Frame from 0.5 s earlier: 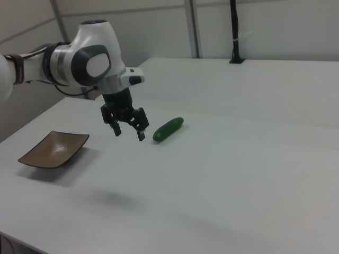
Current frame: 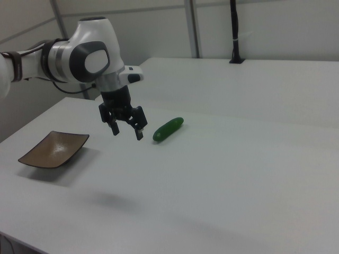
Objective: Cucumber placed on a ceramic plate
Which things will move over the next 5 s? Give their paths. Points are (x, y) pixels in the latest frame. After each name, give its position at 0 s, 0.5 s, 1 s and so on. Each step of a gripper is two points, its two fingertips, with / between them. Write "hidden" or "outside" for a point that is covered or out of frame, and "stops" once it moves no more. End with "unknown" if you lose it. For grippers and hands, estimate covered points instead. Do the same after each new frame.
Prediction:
green cucumber: (168, 129) (168, 129) (168, 129) (168, 129) (168, 129) (168, 126) (168, 122) (168, 118) (135, 120) (86, 125) (63, 136)
gripper: (140, 138)/(118, 134) (140, 137)/(118, 133) (151, 122)/(131, 117) (163, 118)/(149, 110) (170, 129)/(158, 120) (172, 137)/(161, 128) (173, 138)/(166, 134) (173, 130)/(167, 126) (142, 124)/(136, 121) (84, 125)/(77, 123) (69, 139)/(58, 137)

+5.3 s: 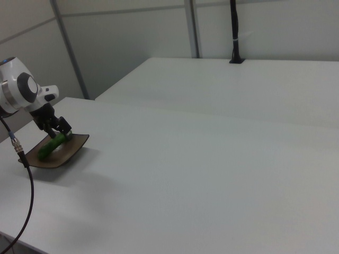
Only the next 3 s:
green cucumber: (53, 145) (55, 146) (57, 147) stops
gripper: (70, 139)/(55, 137) (80, 138)/(65, 138) (100, 127)/(83, 128) (127, 125)/(107, 124) (142, 124)/(121, 118) (141, 125)/(120, 120) (140, 126)/(119, 121)

